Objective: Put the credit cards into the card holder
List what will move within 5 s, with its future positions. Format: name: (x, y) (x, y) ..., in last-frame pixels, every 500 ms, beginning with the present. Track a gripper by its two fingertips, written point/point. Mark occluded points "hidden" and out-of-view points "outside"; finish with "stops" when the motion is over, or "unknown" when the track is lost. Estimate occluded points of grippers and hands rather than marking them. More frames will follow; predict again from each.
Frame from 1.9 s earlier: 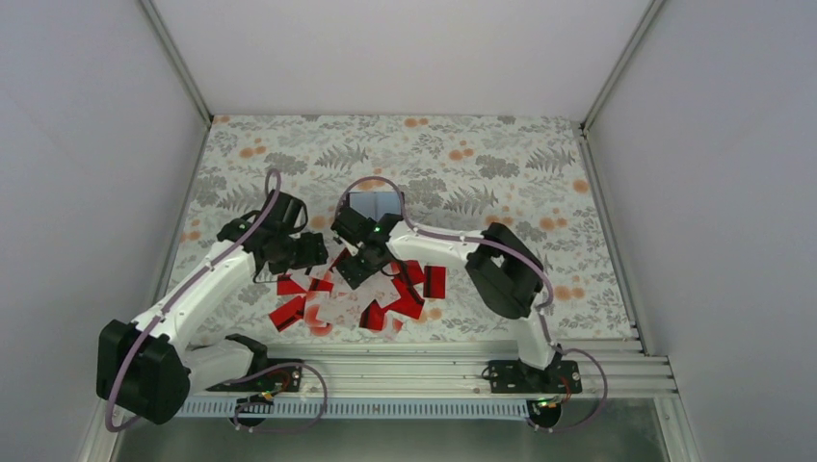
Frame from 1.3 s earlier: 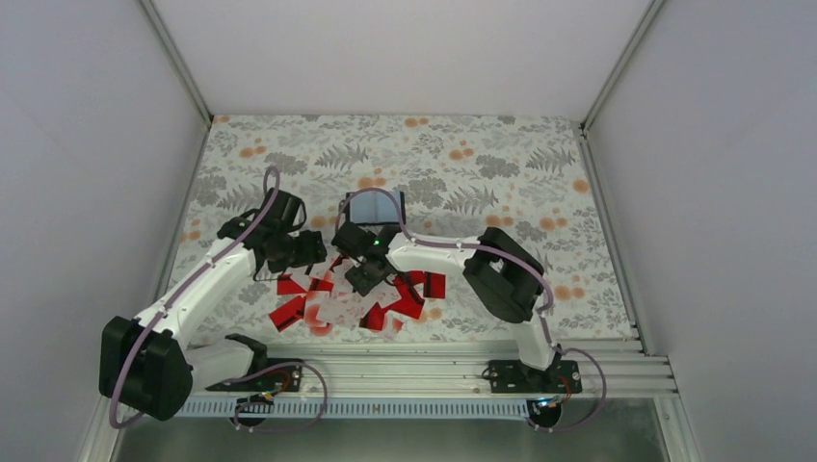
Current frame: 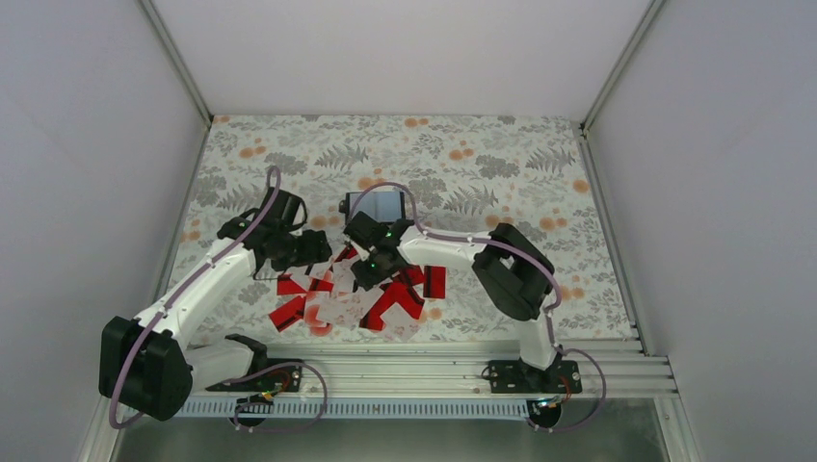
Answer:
white card with pink pattern: (345, 274) (346, 270) (347, 267) (351, 255) (357, 236) (366, 207) (373, 180) (373, 188) (369, 191) (368, 196) (369, 203)
white card with black stripe: (363, 277) (364, 270) (365, 265) (367, 261) stops
robot's left gripper: (299, 258)/(330, 252) (319, 259)/(347, 252) (335, 256)/(357, 243) (350, 246)/(363, 233) (360, 226)/(360, 225) (363, 200)/(363, 200) (371, 172)/(371, 172) (376, 188)/(376, 188) (373, 187)/(373, 187) (365, 191)/(365, 191) (367, 196)/(367, 196)
robot's right gripper: (359, 282)/(375, 272) (363, 272)/(378, 266) (365, 259)/(379, 255) (361, 248)/(375, 245) (358, 237)/(373, 236) (372, 205)/(395, 208) (406, 169)/(422, 177) (408, 173)/(424, 182) (403, 178)/(415, 187) (397, 190)/(406, 198) (396, 190)/(403, 197)

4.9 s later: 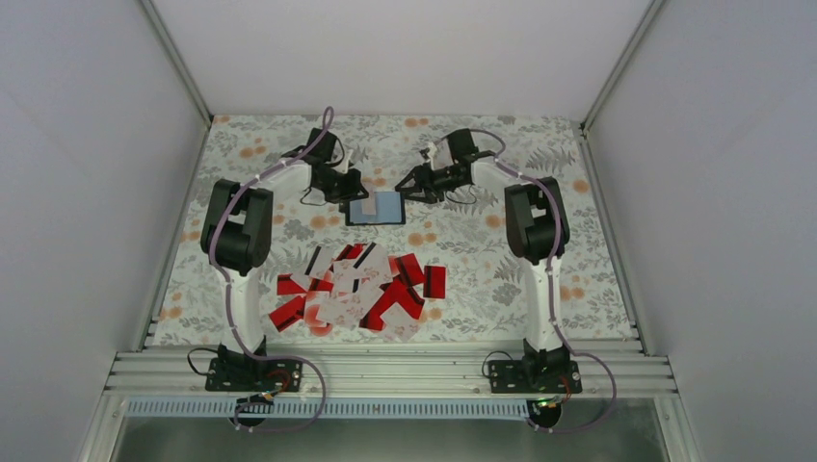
robot's left gripper: (367, 196)/(367, 196) (369, 198)/(369, 198) (371, 198)/(371, 198) (370, 198)/(370, 198) (368, 198)/(368, 198) (370, 201)/(370, 201) (373, 204)/(373, 203) (379, 204)/(379, 203) (382, 204)/(382, 204) (389, 204)/(391, 202) (385, 204)/(391, 201)
robot's right gripper: (396, 190)/(404, 197) (396, 197)/(403, 204) (397, 204)/(403, 209) stops

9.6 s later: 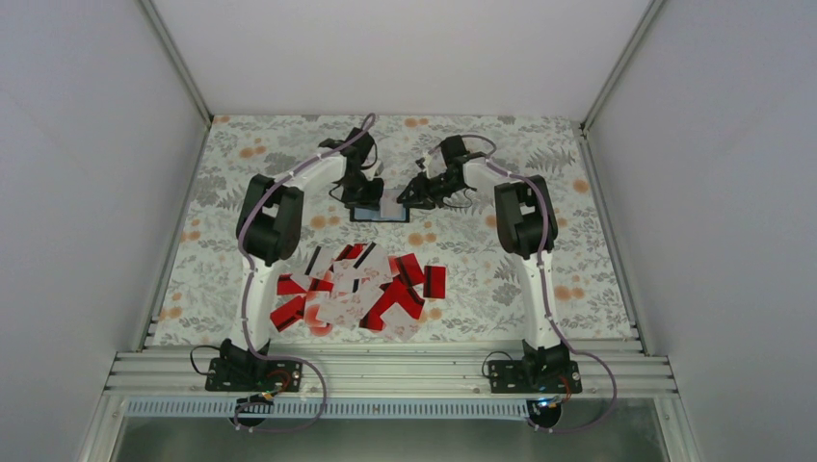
white card with pink pattern: (389, 202) (389, 201) (389, 200) (389, 200) (389, 200) (386, 201) (375, 203) (369, 204) (369, 204) hidden hidden
robot's left gripper: (378, 209)/(378, 209) (378, 211)/(379, 211) (379, 211)/(380, 211) (379, 211)/(380, 211) (380, 211)/(380, 211) (377, 210)/(378, 210) (365, 203)/(367, 203) (335, 197)/(340, 197) (300, 188)/(338, 186) (337, 215)/(371, 226) (360, 245)/(386, 263)
robot's right gripper: (398, 202)/(403, 206) (394, 202)/(400, 206) (392, 200)/(398, 204) (394, 197)/(400, 201) (395, 199)/(401, 202) (390, 198)/(396, 202) (378, 193)/(385, 197) (370, 199)/(376, 202) (373, 182)/(379, 183) (413, 189)/(438, 186) (426, 193)/(459, 191)

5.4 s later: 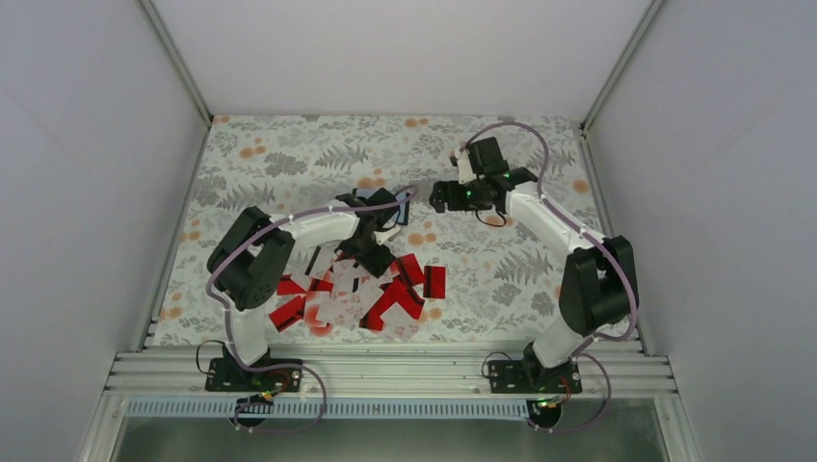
robot's left gripper: (359, 254)/(383, 273) (358, 253)/(379, 269) (362, 255)/(377, 267) (367, 247)/(381, 257) (365, 244)/(390, 260) (365, 253)/(388, 265) (366, 253)/(384, 261) (371, 255)/(380, 259) (380, 251)/(380, 252) (378, 247)/(398, 255) (376, 249)/(402, 264)
robot's right gripper: (431, 200)/(464, 198) (434, 200)/(466, 196) (431, 201)/(462, 198) (425, 194)/(455, 194) (429, 187)/(458, 191) (432, 193)/(461, 197) (435, 197)/(464, 201) (434, 201)/(461, 206) (430, 207)/(456, 213) (422, 230)/(441, 241) (423, 235)/(442, 245)

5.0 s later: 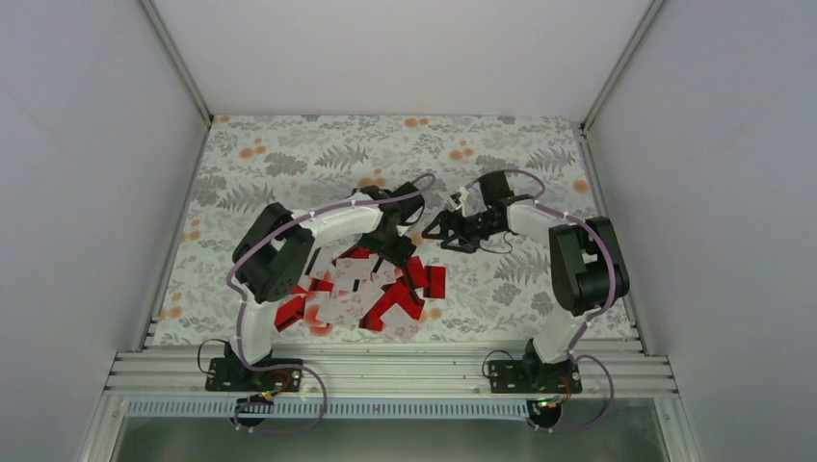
white card with black stripe: (386, 263) (387, 264) (387, 264) (386, 263) (386, 263) (385, 263) (384, 262) (382, 258) (394, 240) (410, 221) (423, 218)
robot's left gripper: (376, 249)/(403, 264) (376, 254)/(400, 270) (378, 256)/(396, 269) (380, 252)/(398, 263) (378, 243)/(406, 257) (375, 253)/(401, 266) (375, 253)/(394, 262) (374, 251)/(393, 260) (386, 232)/(405, 240) (401, 212)/(419, 222) (409, 209)/(425, 221)
robot's right gripper: (423, 234)/(442, 245) (426, 235)/(446, 246) (427, 236)/(447, 246) (427, 229)/(447, 239) (427, 223)/(448, 233) (431, 222)/(452, 233) (435, 223)/(455, 234) (435, 223)/(455, 234) (434, 218)/(452, 230) (431, 199)/(443, 213) (424, 210)/(432, 223)

